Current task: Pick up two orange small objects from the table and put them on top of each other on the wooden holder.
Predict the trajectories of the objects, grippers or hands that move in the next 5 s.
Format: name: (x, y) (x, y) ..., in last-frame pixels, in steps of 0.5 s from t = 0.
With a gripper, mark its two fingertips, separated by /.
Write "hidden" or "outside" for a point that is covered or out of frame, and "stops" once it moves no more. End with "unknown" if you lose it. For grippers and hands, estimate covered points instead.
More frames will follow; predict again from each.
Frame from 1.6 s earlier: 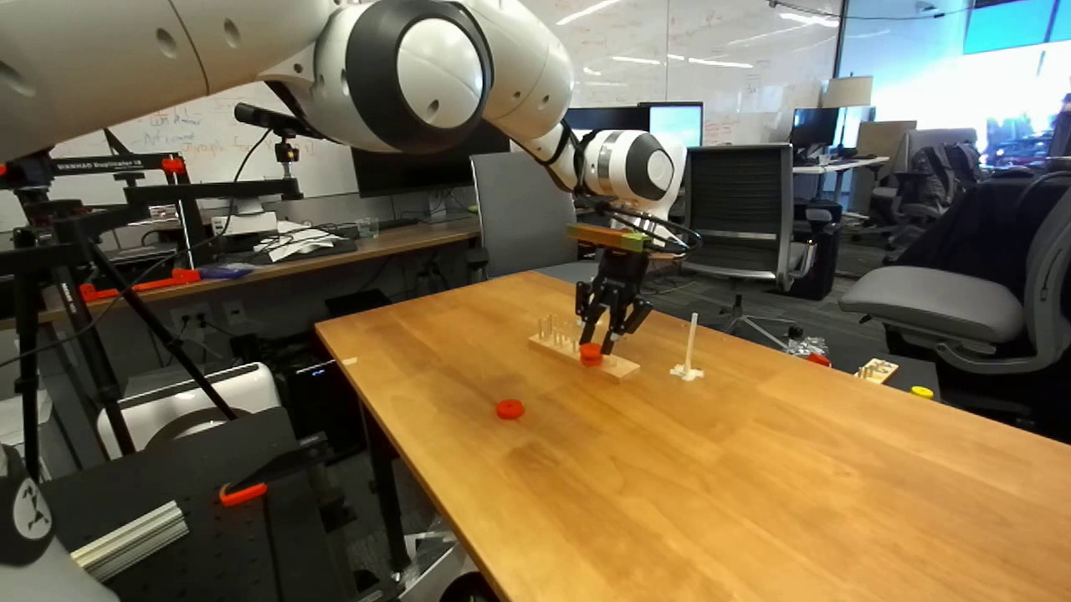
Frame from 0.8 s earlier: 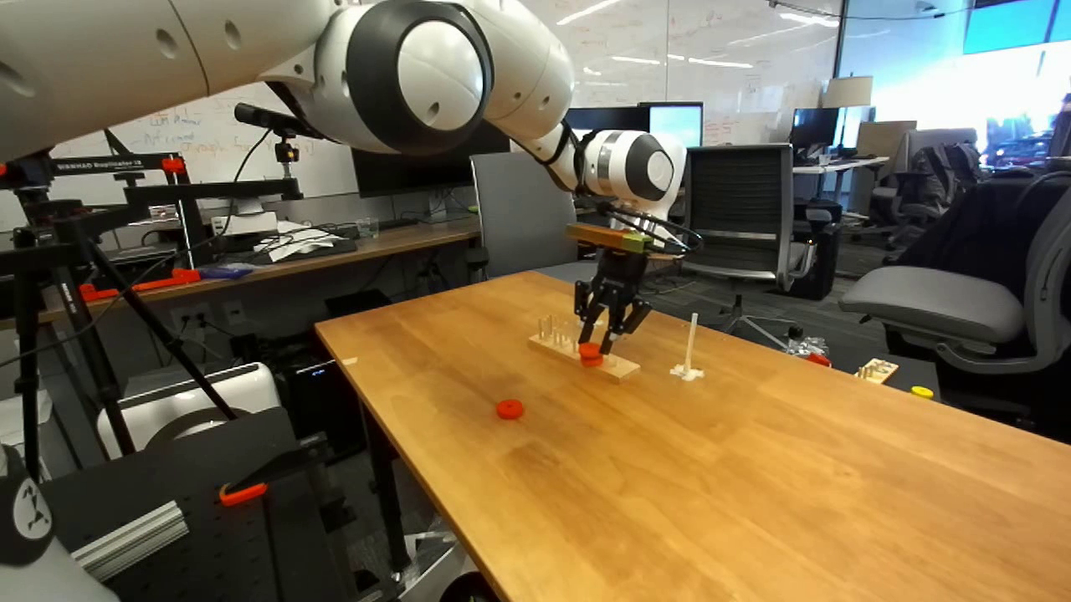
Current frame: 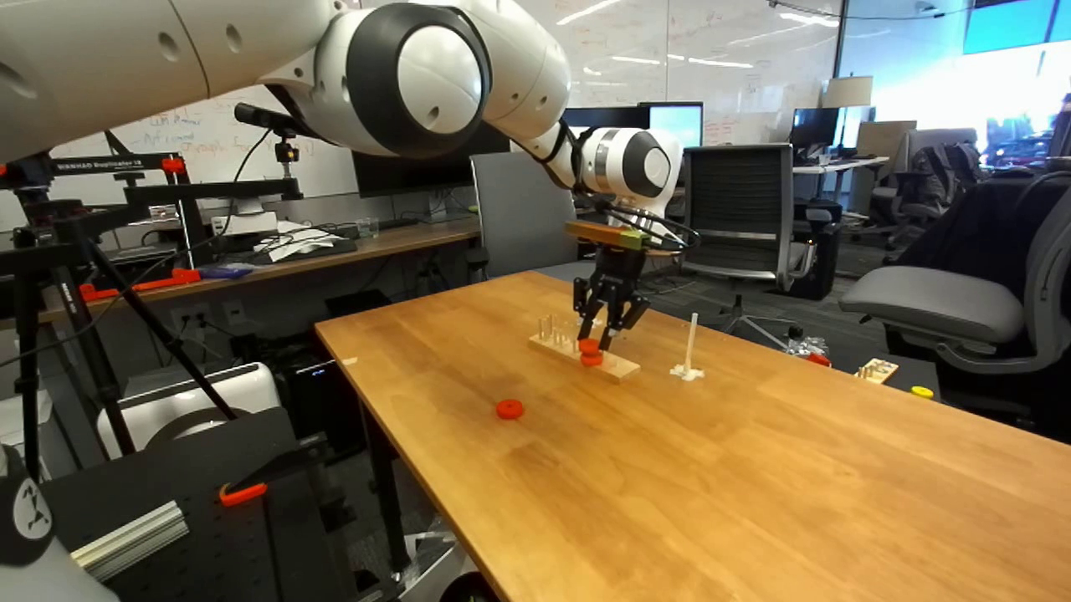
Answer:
orange ring: (589, 344) (591, 346) (592, 348) (590, 347) (587, 347) (584, 346) (584, 346) (584, 346) (583, 356) (582, 380) (581, 395)
gripper: (601, 349)/(583, 342) (603, 352)/(585, 344) (605, 352)/(587, 345) (604, 352)/(586, 344) (599, 350)/(581, 343) (597, 348)/(579, 342) (597, 347)/(578, 343) (598, 347)/(578, 343) (599, 353)/(578, 350) (600, 381)/(576, 381) (588, 398)/(562, 399)

